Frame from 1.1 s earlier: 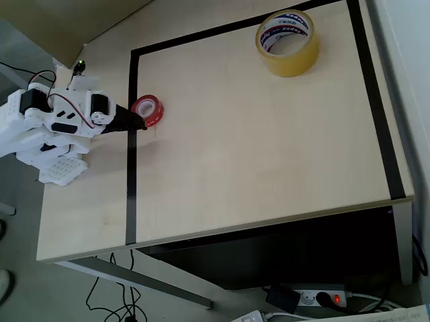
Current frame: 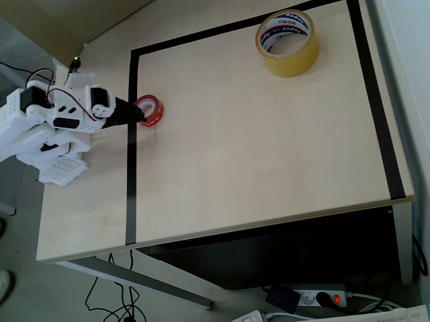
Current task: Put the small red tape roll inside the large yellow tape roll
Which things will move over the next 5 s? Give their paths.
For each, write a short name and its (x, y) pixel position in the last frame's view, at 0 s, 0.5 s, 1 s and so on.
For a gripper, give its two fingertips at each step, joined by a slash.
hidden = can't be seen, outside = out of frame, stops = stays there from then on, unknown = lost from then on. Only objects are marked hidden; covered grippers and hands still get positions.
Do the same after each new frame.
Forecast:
small red tape roll: (147, 111) (147, 111) (147, 111) (147, 111) (152, 112) (160, 114) (168, 116) (189, 66) (215, 37) (242, 30) (268, 28)
gripper: (145, 118)/(145, 118) (137, 124)/(137, 124) (134, 118)/(135, 118) (125, 120)/(141, 107) (125, 125)/(142, 112) (127, 134)/(143, 123) (160, 134)/(163, 131) (187, 86)/(189, 82) (224, 47)/(226, 41) (252, 26)/(254, 21) (270, 50)/(272, 45)

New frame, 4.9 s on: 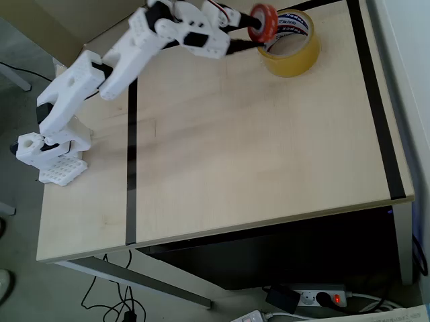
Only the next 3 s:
small red tape roll: (263, 23) (287, 46) stops
gripper: (267, 44)/(268, 38) (273, 49)/(277, 38) (242, 69)/(242, 69) (174, 56)/(174, 56) (139, 77)/(139, 77) (140, 106)/(140, 106) (146, 125)/(146, 125)

